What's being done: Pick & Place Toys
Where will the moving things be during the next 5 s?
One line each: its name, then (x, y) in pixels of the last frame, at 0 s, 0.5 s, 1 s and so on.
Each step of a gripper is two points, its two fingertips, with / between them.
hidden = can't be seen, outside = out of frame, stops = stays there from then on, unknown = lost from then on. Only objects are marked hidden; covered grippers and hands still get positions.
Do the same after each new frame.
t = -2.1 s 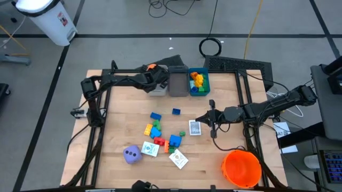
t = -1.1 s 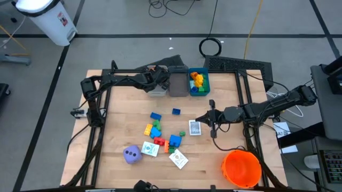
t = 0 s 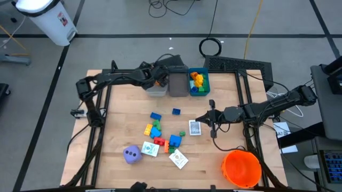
small green block: (182, 133) (182, 133) (182, 133) (182, 133) (182, 133) (182, 133) (182, 133) (182, 133) (182, 133) (182, 133) (186, 127)
robot's left gripper: (151, 67)/(160, 73) (153, 81)/(155, 82) (156, 84)/(156, 84) (157, 79)/(158, 79) (160, 79)/(161, 80) (160, 81)/(161, 82) (164, 83)/(165, 84) (155, 95)/(155, 97) (155, 92)/(155, 93) stops
robot's right gripper: (196, 120)/(196, 120) (196, 120)/(196, 120) (196, 120)/(196, 120) (196, 120)/(196, 120) (196, 120)/(196, 120) (196, 120)/(196, 120) (196, 120)/(196, 120) (190, 123)/(190, 121) (182, 139)/(181, 130) (182, 138)/(181, 132) (184, 132)/(184, 129)

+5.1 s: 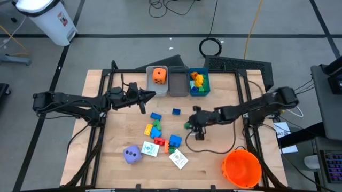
small green block: (187, 126) (197, 90) (193, 84) stops
robot's left gripper: (155, 92)/(156, 93) (155, 92)/(156, 93) (154, 88)/(155, 90) (156, 98)/(158, 105) (151, 109)/(150, 117) (155, 109)/(154, 117) (155, 105)/(156, 112) (155, 108)/(155, 115) (156, 108)/(155, 115) (156, 112)/(156, 119) (159, 111)/(159, 118)
robot's right gripper: (186, 128)/(185, 124) (195, 91)/(197, 89) (197, 87)/(200, 83) (190, 96)/(195, 87) (187, 99)/(191, 90) stops

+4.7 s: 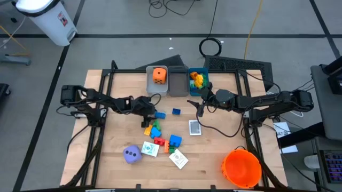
long blue block: (160, 115) (160, 115) (160, 115) (161, 112) (164, 108) (166, 111) (167, 111) (167, 112) (169, 109) (177, 101) (194, 85)
robot's left gripper: (157, 112)/(157, 119) (159, 111)/(159, 118) (159, 111)/(159, 118) (159, 112)/(159, 116) (163, 104)/(164, 109) (166, 108)/(166, 114) (166, 110)/(166, 115) (166, 110)/(166, 115) (166, 109)/(166, 116) (162, 104)/(163, 112) (162, 105)/(162, 112)
robot's right gripper: (188, 100)/(191, 91) (188, 100)/(191, 91) (187, 100)/(191, 91) (187, 100)/(191, 91) (187, 102)/(190, 93) (179, 114)/(180, 102) (169, 116)/(169, 105) (168, 115)/(169, 107) (168, 114)/(169, 109) (178, 102)/(179, 97) (195, 86)/(198, 83)

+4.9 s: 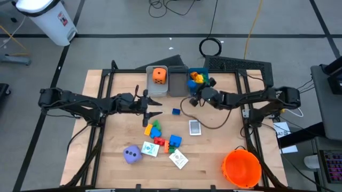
small blue block: (176, 111) (176, 111) (176, 111) (176, 111) (176, 111) (176, 112) (176, 112) (180, 107) (191, 96) (197, 87) (197, 86)
robot's right gripper: (191, 87)/(194, 84) (196, 85)/(201, 80) (190, 89)/(197, 81) (178, 113)/(180, 103) (175, 118)/(176, 108) (175, 115)/(177, 106) (175, 116)/(176, 110) (178, 113)/(179, 108) (191, 97)/(193, 93) (203, 86)/(207, 84) (201, 86)/(205, 83)

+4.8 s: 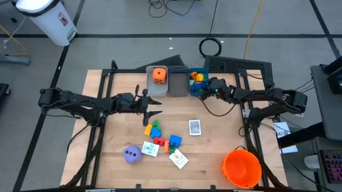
robot's right gripper: (201, 86)/(205, 84) (200, 86)/(206, 82) (200, 90)/(205, 85) (199, 98)/(202, 93) (201, 98)/(202, 95) (204, 91)/(204, 91) (201, 93)/(201, 93) (204, 93)/(204, 93) (207, 86)/(207, 86) (207, 81)/(207, 81) (198, 88)/(198, 88)

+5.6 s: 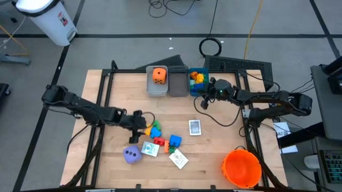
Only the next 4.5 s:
yellow block: (149, 130) (150, 127) (146, 120) (146, 120) (147, 120) (148, 119) (160, 110) (170, 109) (172, 111) (172, 111)
robot's left gripper: (147, 127)/(146, 134) (146, 130)/(146, 137) (145, 116)/(146, 122) (140, 116)/(144, 121) (140, 118)/(146, 124) (145, 120)/(146, 123) (157, 107)/(158, 111) (172, 108)/(172, 111) (173, 111)/(173, 114) (172, 111)/(173, 115)
robot's right gripper: (195, 91)/(195, 91) (195, 91)/(195, 91) (195, 91)/(195, 91) (195, 91)/(195, 91) (195, 91)/(195, 91) (195, 91)/(195, 91) (195, 91)/(195, 91) (189, 95)/(190, 92) (177, 110)/(178, 100) (172, 116)/(171, 108)

